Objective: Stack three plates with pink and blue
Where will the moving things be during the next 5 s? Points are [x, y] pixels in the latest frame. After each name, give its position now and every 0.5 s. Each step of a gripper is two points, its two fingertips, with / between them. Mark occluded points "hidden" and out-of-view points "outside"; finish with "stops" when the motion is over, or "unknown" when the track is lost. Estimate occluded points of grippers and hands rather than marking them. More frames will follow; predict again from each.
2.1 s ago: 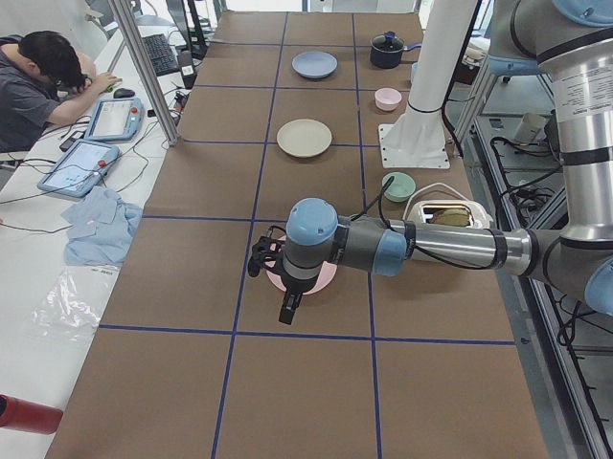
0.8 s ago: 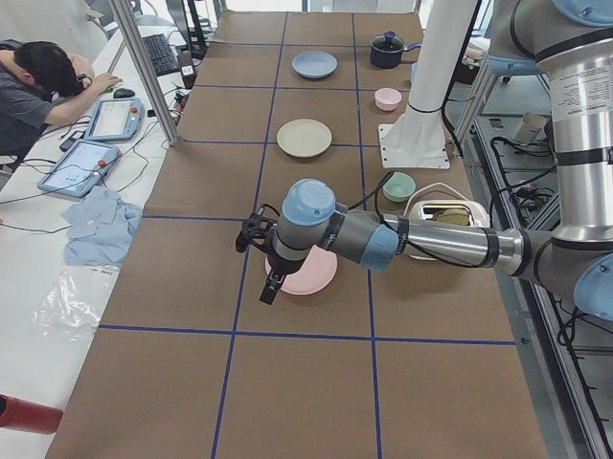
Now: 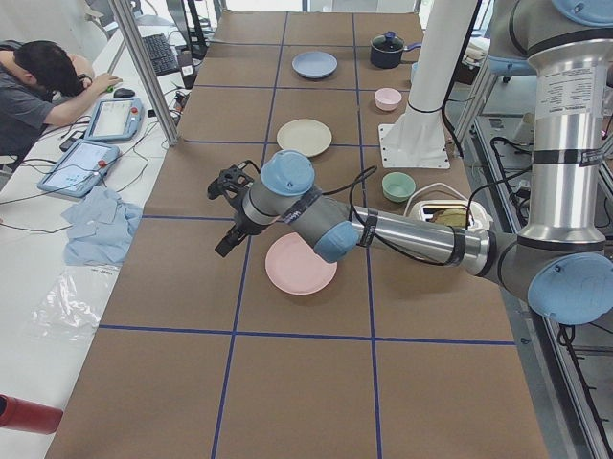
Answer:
pink plate: [301, 263] [301, 263] [301, 263] [301, 262] [304, 256] [307, 250] [304, 227] [292, 179] [293, 142] [300, 133] [302, 135]
robot's left gripper: [224, 250]/[247, 227] [254, 259]/[273, 236] [270, 287]/[283, 262] [282, 297]/[292, 273] [288, 299]/[296, 280] [293, 282]/[294, 280] [289, 256]/[290, 254] [275, 200]/[275, 199] [284, 159]/[284, 158] [293, 146]/[293, 145] [298, 149]/[298, 148]
robot's right gripper: [302, 0]/outside [298, 20]/[296, 13] [298, 25]/[297, 18] stops

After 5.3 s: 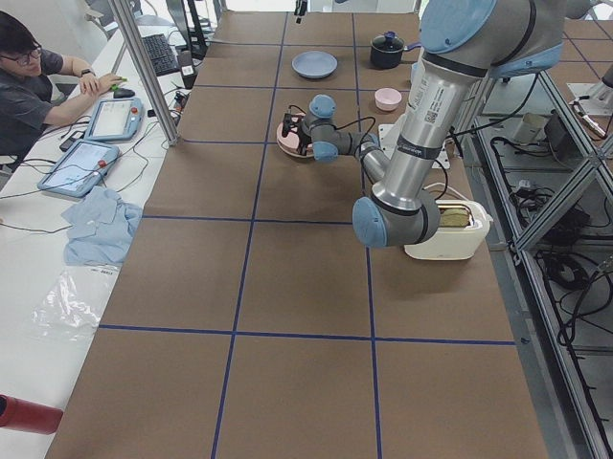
blue plate: [314, 64] [314, 64] [314, 64] [314, 64] [314, 64] [314, 64] [306, 66] [298, 68] [291, 77] [292, 99] [305, 121]
robot's left gripper: [299, 150]/[299, 149] [298, 155]/[299, 145] [292, 154]/[299, 134] [276, 168]/[290, 150] [267, 177]/[284, 160] stops
robot's right gripper: [298, 25]/[297, 18] [298, 25]/[297, 18] [300, 28]/[299, 21] [310, 40]/[310, 33] [314, 53]/[313, 47] [315, 57]/[315, 53] [315, 57]/[315, 56] [307, 56]/[307, 56] [288, 65]/[288, 65] [293, 90]/[293, 90] [305, 107]/[305, 107]

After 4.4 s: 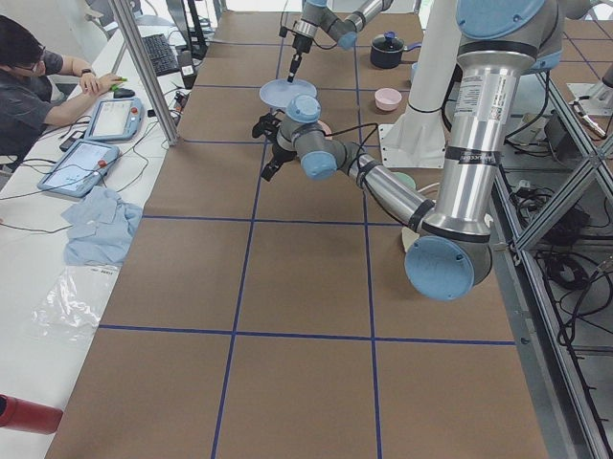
blue plate: [288, 94] [303, 118] [305, 126] [305, 129] stops
robot's left gripper: [267, 179]/[283, 162] [267, 179]/[283, 162] [267, 179]/[283, 162] [267, 179]/[283, 162] [267, 180]/[283, 163] [266, 183]/[282, 165] [256, 203]/[275, 187] [235, 249]/[259, 232] [239, 309]/[262, 284] [248, 348]/[266, 317] [256, 349]/[272, 317]
robot's right gripper: [289, 83]/[289, 83] [304, 105]/[304, 105] [306, 112]/[306, 111] [308, 114]/[308, 114] [305, 116]/[306, 112] [291, 96]/[294, 87] [277, 53]/[276, 41] [288, 17]/[284, 7] [309, 10]/[307, 1] [313, 11]/[312, 3] [314, 11]/[312, 3]

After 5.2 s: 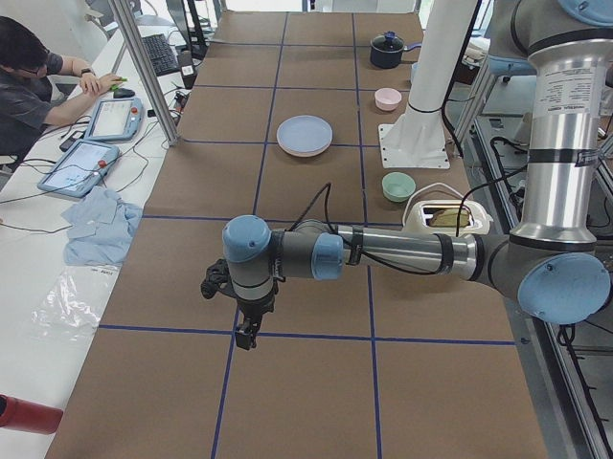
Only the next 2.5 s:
robot's left gripper: [253, 344]/[269, 312] [253, 344]/[269, 311] [254, 346]/[271, 313] [265, 344]/[279, 311] stops

